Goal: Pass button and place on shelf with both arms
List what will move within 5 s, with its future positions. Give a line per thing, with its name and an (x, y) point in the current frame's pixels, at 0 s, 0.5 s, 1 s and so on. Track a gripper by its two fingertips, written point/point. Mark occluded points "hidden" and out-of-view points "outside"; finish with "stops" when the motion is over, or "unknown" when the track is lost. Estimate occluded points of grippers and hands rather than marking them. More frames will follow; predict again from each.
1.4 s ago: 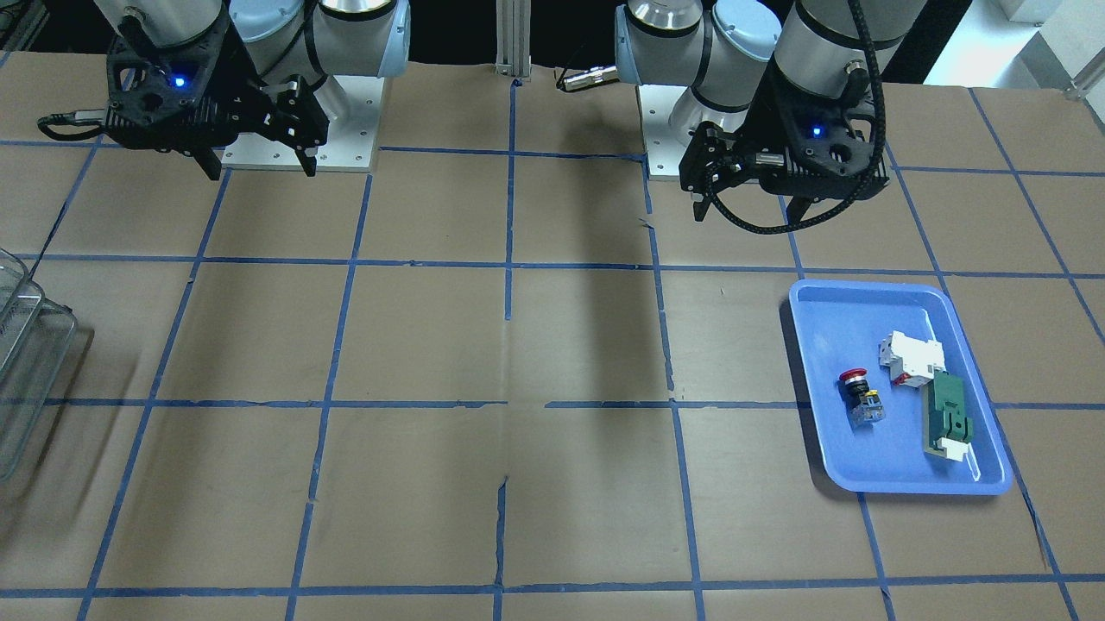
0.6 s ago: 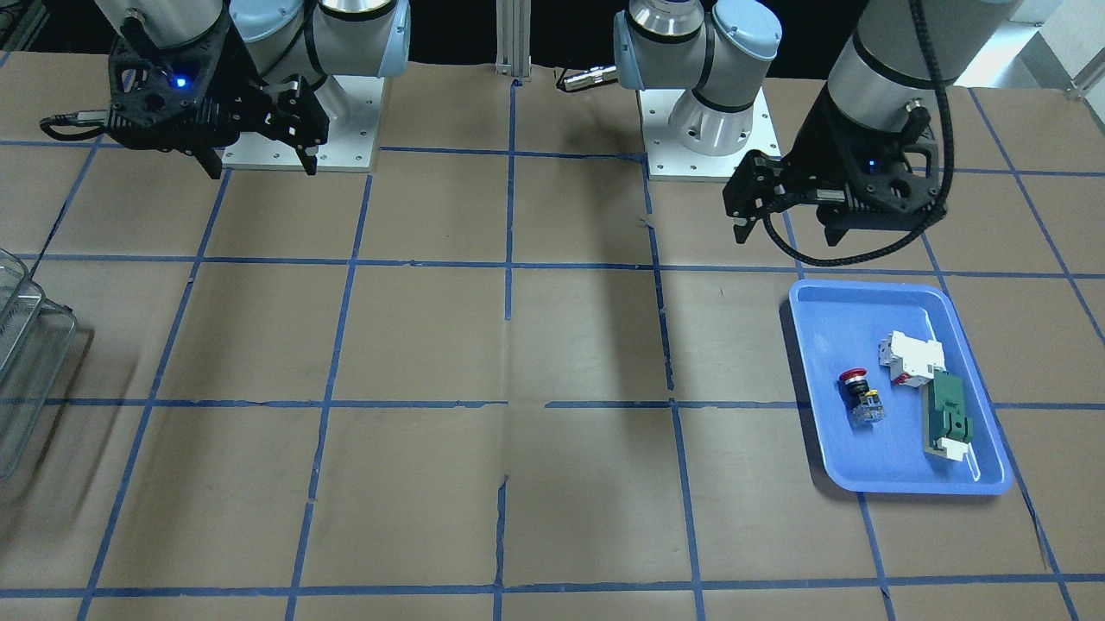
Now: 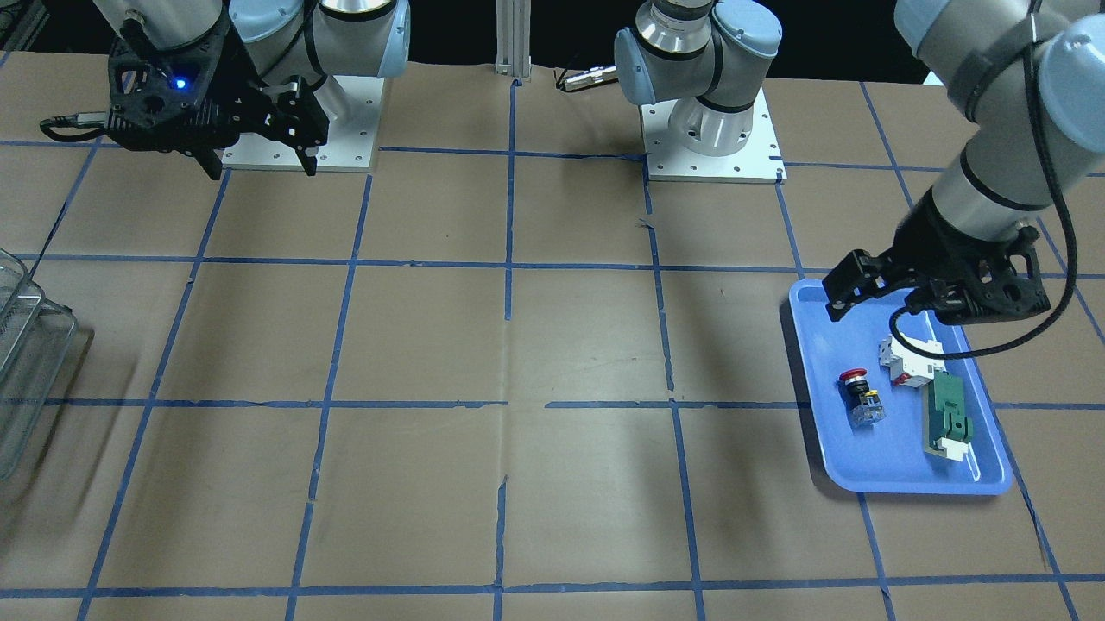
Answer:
red push button: (860, 395) (860, 395) (860, 395) (860, 395) (860, 395) (860, 395) (860, 395) (860, 395) (858, 391) (752, 360) (646, 330)
robot's left gripper: (903, 309)/(832, 315) (894, 354)/(834, 359) (884, 364)/(829, 369) (878, 369)/(825, 374) (873, 371)/(825, 376) (866, 374)/(827, 378) (868, 379)/(831, 383) (860, 380)/(835, 383) (862, 382)/(835, 377) (832, 378)/(805, 361) (697, 370)/(677, 345)
robot's right gripper: (307, 168)/(221, 171) (307, 167)/(221, 170) (308, 167)/(222, 170) (308, 168)/(221, 171) (309, 168)/(223, 171) (315, 157)/(232, 160) (314, 157)/(232, 159) (305, 177)/(221, 179) (275, 191)/(200, 187) (306, 196)/(248, 189) (334, 202)/(300, 185)

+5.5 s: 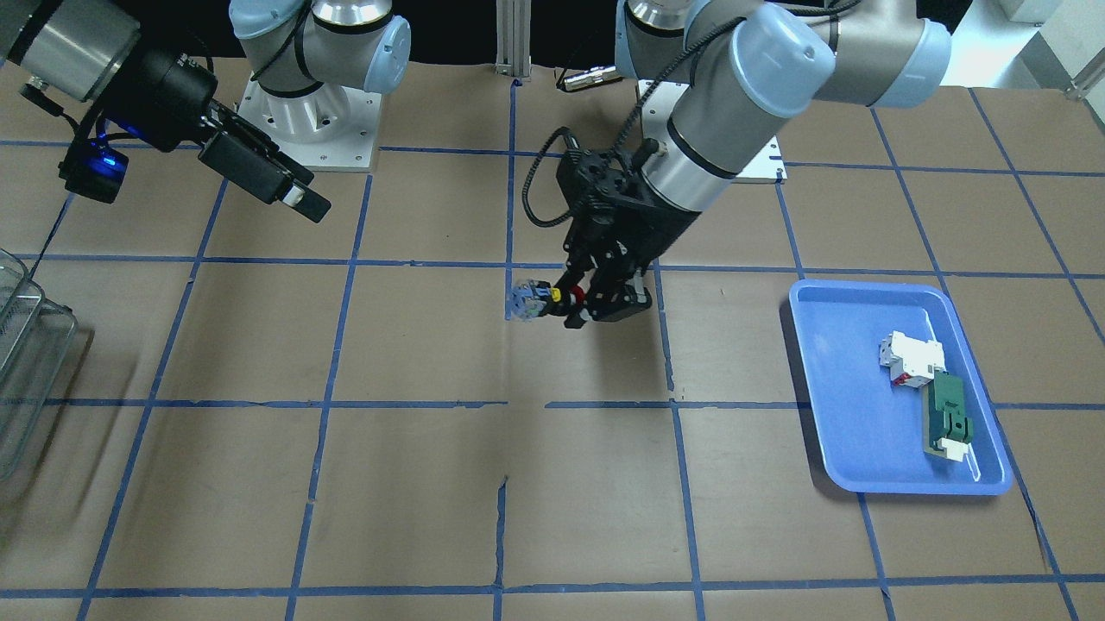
red push button: (540, 300) (469, 253) (416, 220) (399, 213) (391, 210) stops
robot's left gripper: (569, 325)/(558, 296) (480, 279)/(478, 253) (444, 257)/(445, 231) (426, 250)/(428, 225) stops
robot's right gripper: (322, 211)/(309, 183) (319, 220)/(319, 181) (313, 243)/(322, 194) (326, 234)/(337, 185) (339, 237)/(351, 186) (358, 235)/(369, 184) (365, 233)/(375, 181) (372, 232)/(382, 180) (377, 232)/(386, 180) (381, 228)/(389, 182) (389, 221)/(395, 190)

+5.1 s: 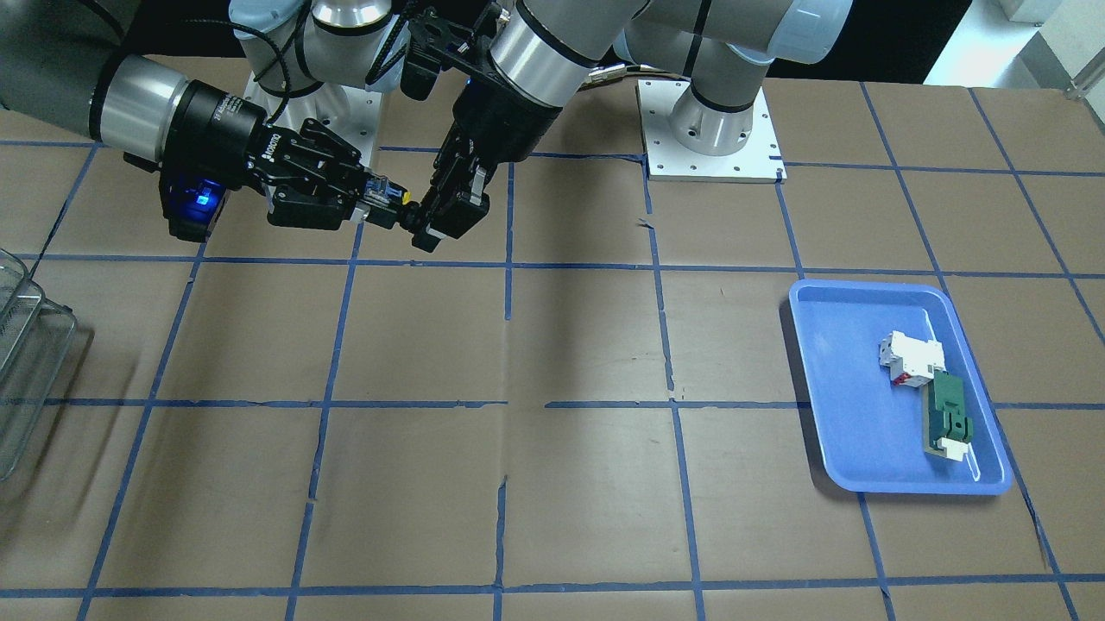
red push button: (389, 204) (389, 204) (369, 227) (288, 247) (211, 255) hidden hidden hidden hidden hidden hidden
robot's left gripper: (420, 247)/(422, 221) (422, 251)/(423, 217) (432, 255)/(432, 199) (500, 254)/(481, 192) (647, 281)/(597, 222) (763, 280)/(688, 235) (794, 250)/(707, 231) (782, 223)/(700, 224) stops
robot's right gripper: (392, 218)/(396, 193) (394, 215)/(397, 196) (381, 224)/(384, 205) (294, 253)/(291, 239) (129, 241)/(112, 232) outside outside outside outside outside outside

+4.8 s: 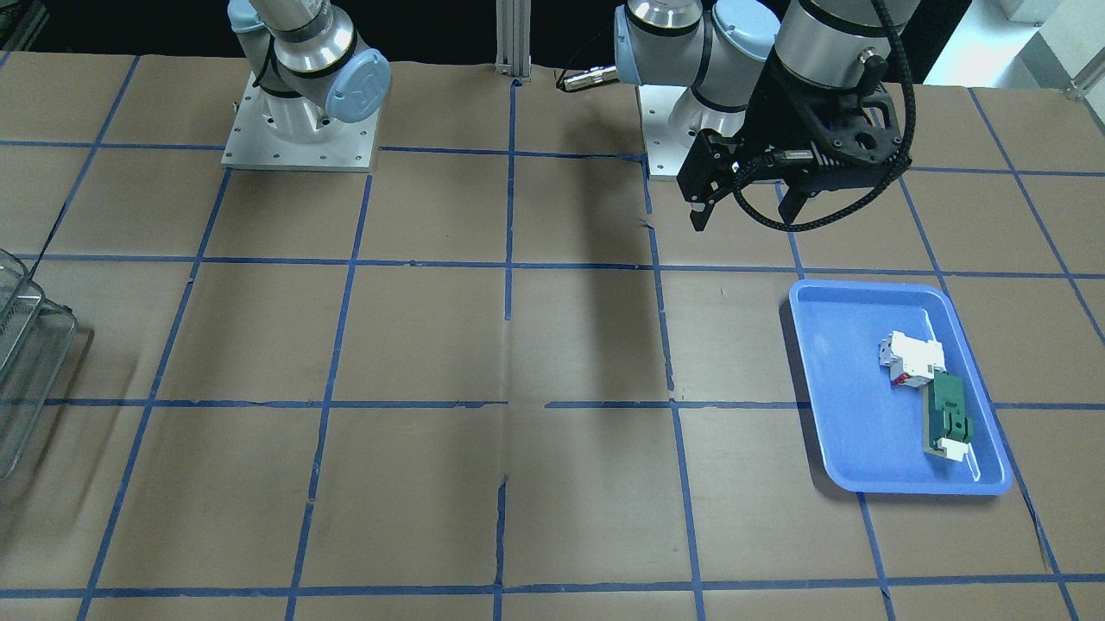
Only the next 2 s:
robot's right gripper: outside (31, 180)/outside (224, 135)/(136, 133) (284, 130)/(201, 126) (294, 151)/(212, 147)

